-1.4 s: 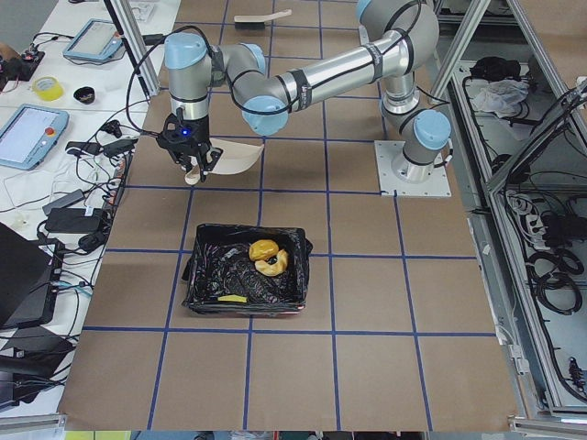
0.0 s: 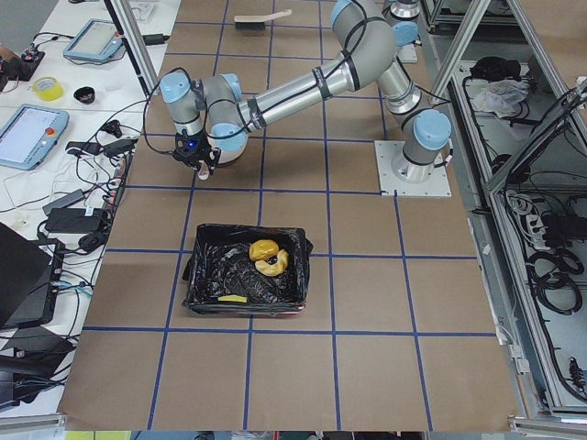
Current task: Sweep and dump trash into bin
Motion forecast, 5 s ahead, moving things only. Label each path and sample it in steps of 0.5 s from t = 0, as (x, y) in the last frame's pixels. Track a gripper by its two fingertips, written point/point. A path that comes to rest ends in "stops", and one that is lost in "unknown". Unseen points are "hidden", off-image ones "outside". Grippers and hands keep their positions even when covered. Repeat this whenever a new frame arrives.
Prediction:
robot's left gripper: (211, 172)/(202, 172) (214, 167)/(205, 167) (220, 170)/(211, 169) (223, 168)/(214, 167) (225, 169)/(215, 168) (227, 168)/(210, 166) (224, 165)/(198, 162) (218, 154)/(189, 149) (217, 136)/(192, 124) (218, 123)/(204, 106) (235, 110)/(230, 92)

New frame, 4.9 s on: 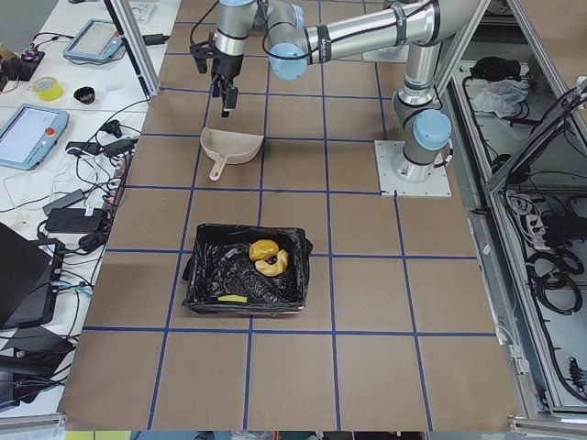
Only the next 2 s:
robot's left gripper: (229, 114)/(222, 96) (251, 96)/(249, 79) (265, 80)/(267, 64) (270, 72)/(274, 56) (272, 73)/(276, 56)

